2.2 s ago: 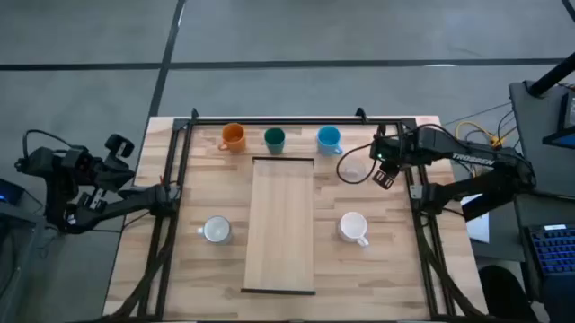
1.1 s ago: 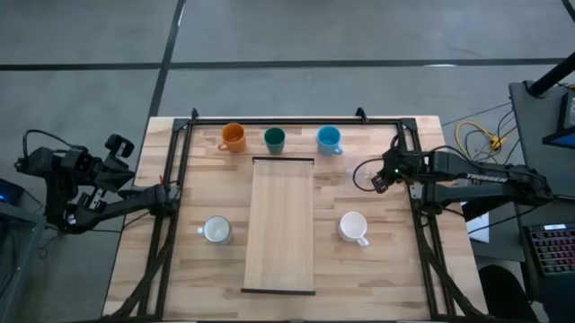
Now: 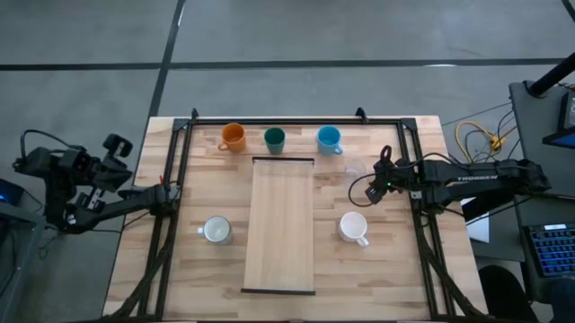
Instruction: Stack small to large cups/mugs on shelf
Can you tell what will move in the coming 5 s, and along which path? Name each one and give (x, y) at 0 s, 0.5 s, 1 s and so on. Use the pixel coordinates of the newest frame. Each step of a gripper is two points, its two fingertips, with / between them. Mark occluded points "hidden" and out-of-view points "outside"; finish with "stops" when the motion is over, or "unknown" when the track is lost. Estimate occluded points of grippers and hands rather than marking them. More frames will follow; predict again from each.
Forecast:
robot's right gripper: (369, 184)/(375, 179) (368, 186)/(373, 181) (368, 185)/(372, 180) (369, 184)/(373, 179) (369, 176)/(373, 172) (368, 176)/(373, 171) (368, 176)/(371, 172) (367, 174)/(369, 172) (367, 175)/(368, 174) (367, 175)/(368, 174) (370, 170)/(371, 169)

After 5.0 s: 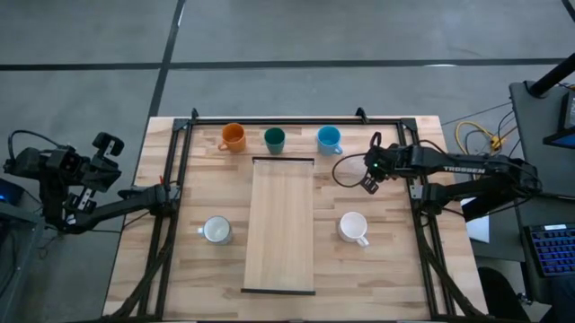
clear glass mug: (357, 167) (362, 144) (362, 127) (332, 149) (303, 164) (291, 165) stops
robot's right gripper: (370, 170)/(371, 169) (381, 155)/(381, 154) (376, 134)/(377, 133) (343, 158)/(344, 157) (316, 162)/(316, 161) (305, 157)/(305, 156) (305, 156)/(305, 154) (306, 164)/(306, 163) (303, 164)/(303, 163) (304, 158)/(304, 157) (304, 158)/(304, 157)

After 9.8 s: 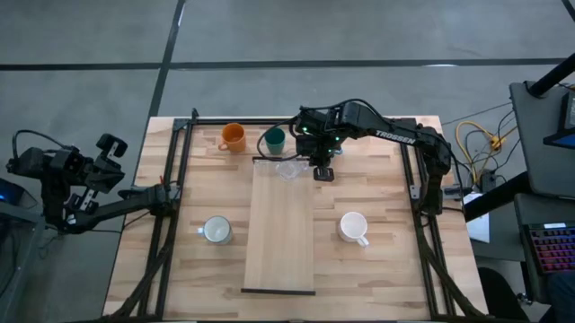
robot's left gripper: (123, 175)/(123, 175) (123, 175)/(123, 175) (123, 175)/(123, 175) (122, 178)/(122, 178) (134, 180)/(134, 181) (144, 181)/(144, 182) (147, 182)/(146, 182) (165, 174)/(165, 174) (194, 137)/(194, 137) (203, 121)/(203, 122) (171, 125)/(171, 125)
robot's right gripper: (311, 165)/(310, 164) (311, 167)/(310, 162) (315, 163)/(315, 155) (314, 107)/(318, 101) (344, 116)/(349, 113) (349, 141)/(355, 140) (350, 149)/(355, 148) (351, 150)/(355, 148) (365, 129)/(369, 128) (376, 123)/(380, 121) (377, 164)/(380, 161)

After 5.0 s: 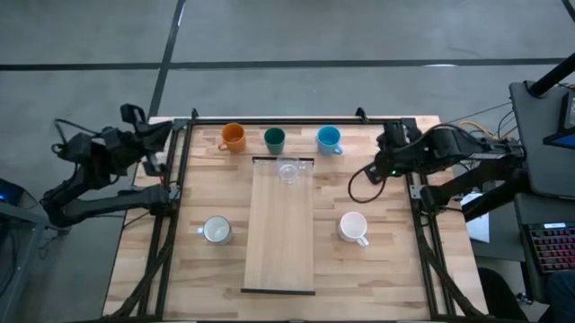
robot's left gripper: (172, 123)/(173, 124) (157, 147)/(157, 147) (144, 153)/(144, 153) (140, 154)/(140, 155) (138, 162)/(138, 162) (135, 163)/(135, 163) stops
robot's right gripper: (376, 159)/(379, 156) (379, 167)/(382, 165) (383, 190)/(386, 189) (386, 224)/(388, 221) (380, 238)/(383, 236) (382, 243)/(386, 241) (378, 243)/(385, 239) (375, 262)/(380, 255) (364, 256)/(368, 250) (365, 258)/(370, 252) (365, 252)/(370, 246)

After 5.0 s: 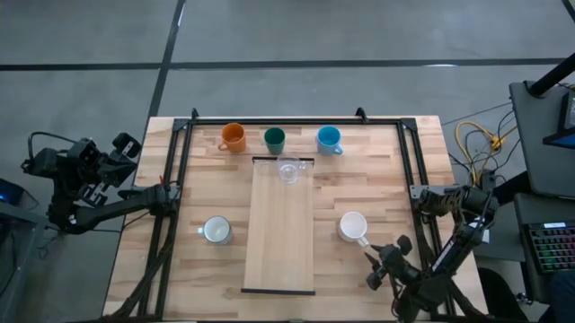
large white mug: (353, 228) (353, 228) (353, 227) (352, 227) (352, 226) (349, 211) (351, 196) (370, 185) (365, 188) (348, 196) (335, 202)
robot's right gripper: (365, 252)/(370, 246) (363, 247)/(369, 242) (361, 245)/(366, 240) (362, 244)/(363, 242) (360, 244)/(361, 242) (358, 233)/(359, 231) (353, 215)/(355, 213) (353, 204)/(354, 203) (347, 209)/(348, 208) (334, 221)/(334, 220) (322, 232)/(322, 232)

